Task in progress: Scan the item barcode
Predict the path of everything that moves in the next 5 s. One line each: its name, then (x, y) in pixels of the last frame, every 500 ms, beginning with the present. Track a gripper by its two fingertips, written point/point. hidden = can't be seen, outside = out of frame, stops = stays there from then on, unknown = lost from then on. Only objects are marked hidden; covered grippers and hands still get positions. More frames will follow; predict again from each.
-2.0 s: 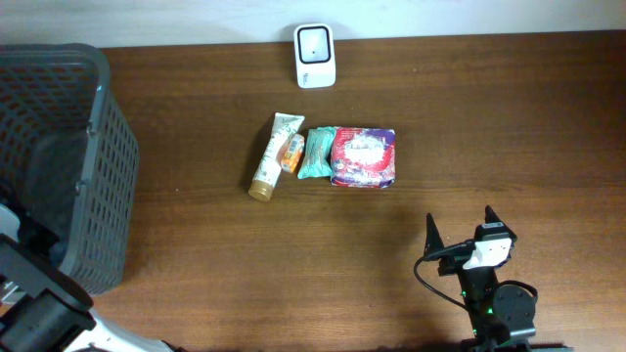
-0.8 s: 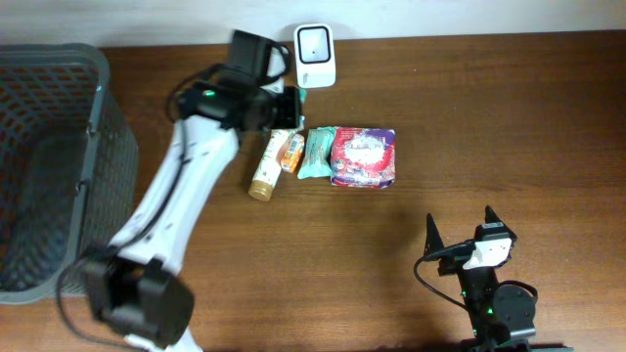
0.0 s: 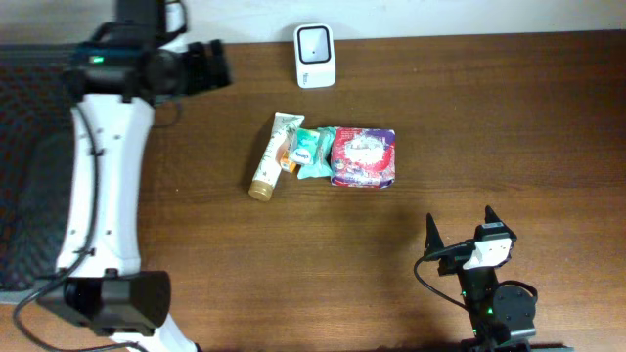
red and purple packet: (363, 157) (363, 157) (363, 157) (363, 157) (363, 157) (361, 159) (428, 156) (377, 160) (368, 163) (376, 155) (388, 144)
robot's left gripper: (177, 83)/(229, 68) (127, 106)/(177, 82) stops
robot's right gripper: (432, 217)/(483, 210) (418, 218)/(471, 198) (458, 157)/(536, 123) (391, 126)/(431, 123) (375, 158)/(392, 162) (380, 163)/(380, 163) (436, 155)/(439, 154) (344, 133)/(390, 120) (385, 152)/(407, 157) (387, 127)/(387, 127) (444, 113)/(447, 112)

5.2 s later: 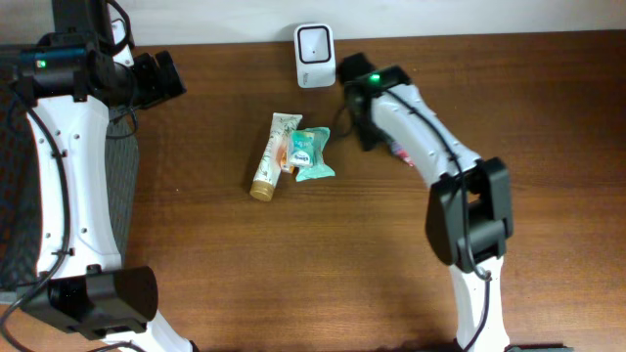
red and purple packet: (393, 140) (368, 129) (358, 109) (455, 98) (552, 87) (587, 99) (581, 126) (580, 132) stops
small teal tissue pack: (300, 148) (300, 148) (300, 148) (300, 148) (300, 148) (300, 148) (300, 148) (300, 148) hidden (414, 171) (418, 179)
robot's right gripper: (377, 141)/(409, 129) (411, 122)/(440, 129) (372, 112)/(372, 112) (311, 64)/(311, 64) (560, 70)/(560, 70) (575, 90)/(589, 132) (340, 115)/(364, 117) (285, 157)/(309, 148) (348, 133)/(348, 133) (414, 174)/(421, 182) (416, 171)/(431, 176)

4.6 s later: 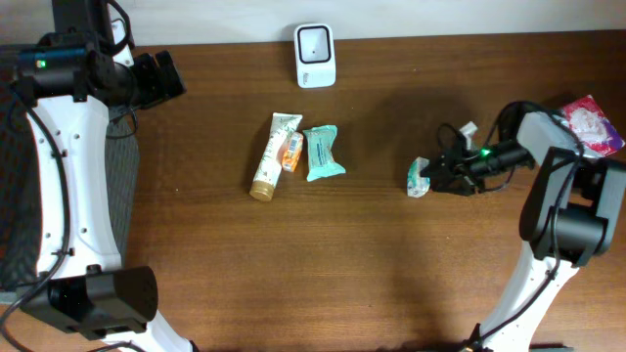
small teal tissue pack: (419, 177) (418, 179) (414, 170) (410, 160) hidden hidden hidden hidden (515, 121) stops
mint green wipes pouch: (323, 153) (323, 153) (323, 153) (323, 153) (323, 153) (323, 153) (323, 153) (323, 153) (323, 153) (324, 136) (311, 47)
robot's right gripper: (424, 177)/(435, 188) (410, 179)/(428, 181) (439, 174)/(457, 176) (436, 186)/(436, 186) (376, 113)/(376, 113) (333, 20)/(333, 20) (442, 39)/(442, 39) (485, 108)/(528, 119) (331, 140)/(360, 141) (322, 159)/(322, 159) (311, 29)/(311, 29)

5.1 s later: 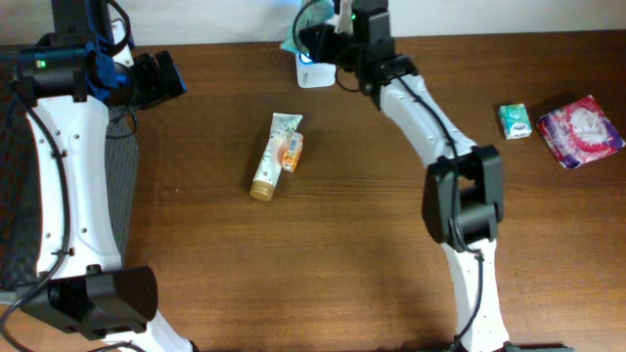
mint green wipes pouch: (308, 26) (312, 42) (404, 77) (536, 116) (531, 119) stops
small orange tissue pack: (292, 153) (292, 153) (292, 153) (292, 153) (292, 153) (292, 153) (365, 163) (368, 166) (365, 167) (348, 147) (329, 112)
robot's right gripper: (304, 35)/(304, 35) (311, 62)/(311, 63) (387, 46)/(387, 47) (528, 112)/(548, 134) (363, 119)/(385, 124) (280, 147)/(309, 148) (367, 159)/(367, 159) (353, 159)/(398, 152) (368, 166)/(387, 174) (355, 162)/(355, 162) (337, 102)/(337, 102)

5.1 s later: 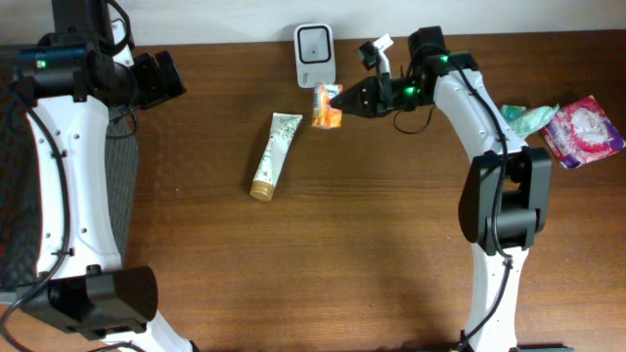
small orange tissue pack: (327, 106) (346, 107) hidden (554, 121) (541, 156) (533, 180) stops
white tube with gold cap: (275, 156) (275, 156) (275, 156) (275, 156) (275, 156) (275, 156) (283, 155) (323, 151) (319, 143) stops
robot's right gripper: (331, 104)/(331, 105) (352, 104)/(352, 104) (328, 37)/(328, 37) (506, 72)/(506, 72) (541, 119)/(567, 131) (364, 99)/(392, 105) (261, 152)/(294, 144) (321, 169)/(350, 162) (304, 146)/(325, 134) (326, 167)/(343, 154) (329, 165)/(344, 151)

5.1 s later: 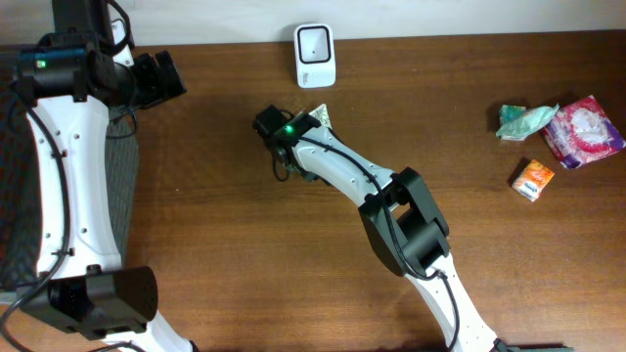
white tube with gold cap: (315, 142) (343, 154) (363, 163) (381, 163) (381, 163) (382, 165) (353, 119) (336, 95) (348, 87) (359, 78) (328, 35)
robot's right gripper: (327, 161)/(343, 146) (345, 154)/(345, 154) (370, 169)/(377, 172) (380, 147)/(413, 146) (368, 165)/(400, 162) (388, 167)/(388, 167) (345, 122)/(345, 122) (329, 99)/(329, 99) (321, 104)/(321, 104) (353, 67)/(353, 67) (323, 18)/(324, 18)

